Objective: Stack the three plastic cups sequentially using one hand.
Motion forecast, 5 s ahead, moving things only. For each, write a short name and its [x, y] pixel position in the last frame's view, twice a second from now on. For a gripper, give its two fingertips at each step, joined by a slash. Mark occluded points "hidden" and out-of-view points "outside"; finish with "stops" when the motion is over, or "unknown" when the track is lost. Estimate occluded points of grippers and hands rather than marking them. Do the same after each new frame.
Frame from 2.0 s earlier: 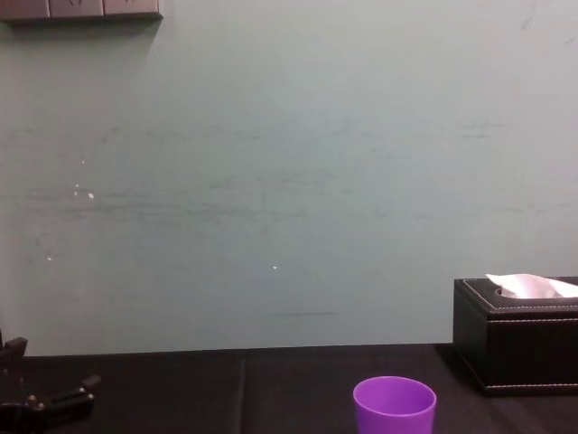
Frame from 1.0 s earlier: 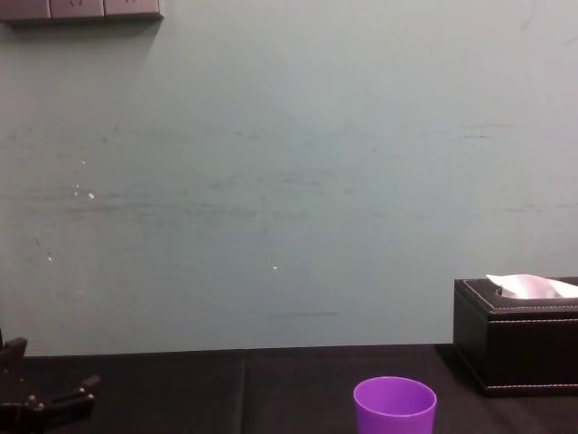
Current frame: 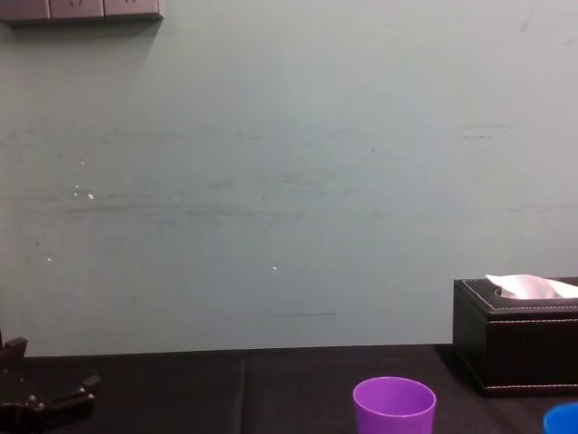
blue plastic cup: [569, 427] [536, 363] [480, 336] [425, 324] [398, 335] [395, 354] [396, 384] [397, 415] stops
right gripper: outside [496, 344]/[529, 309] [445, 330]/[480, 297] [389, 317]/[427, 287] [363, 327]/[404, 297] [359, 348]/[400, 315] [358, 350]/[401, 313] [356, 352]/[402, 312] [356, 352]/[402, 312] [390, 351]/[432, 311] [475, 409]/[499, 352]

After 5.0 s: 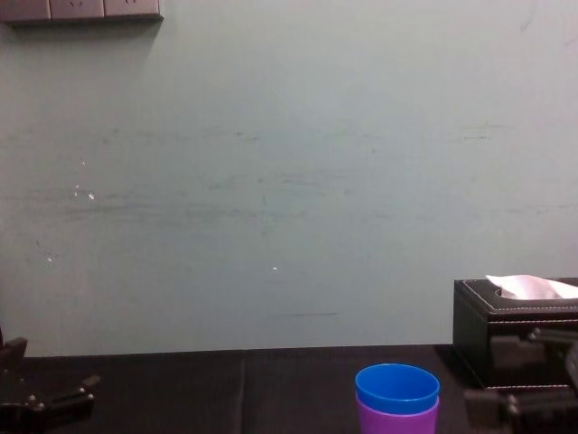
yellow-green plastic cup: hidden hidden hidden hidden hidden hidden hidden hidden hidden [420, 425] [416, 362]
right gripper: [475, 409]/[499, 352] outside outside outside outside outside outside outside outside [399, 432]/[432, 419] [397, 366]/[426, 340]

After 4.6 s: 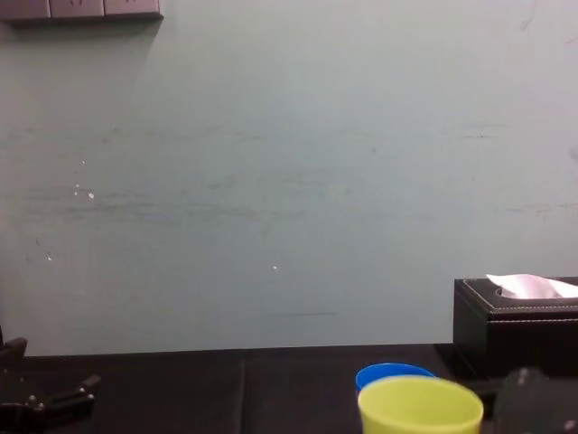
yellow-green plastic cup: [420, 425] [415, 347] [410, 322] [406, 334] [401, 343] [400, 365] [399, 387] [398, 404] stops
right gripper: [399, 432]/[432, 419] [396, 349]/[424, 320] [392, 320]/[418, 287] [387, 328]/[414, 296] [383, 338]/[410, 306] [382, 340]/[411, 306] [382, 343]/[412, 306] [383, 343]/[415, 304] [393, 333]/[425, 294] [468, 325]/[507, 286] [529, 352]/[565, 312]

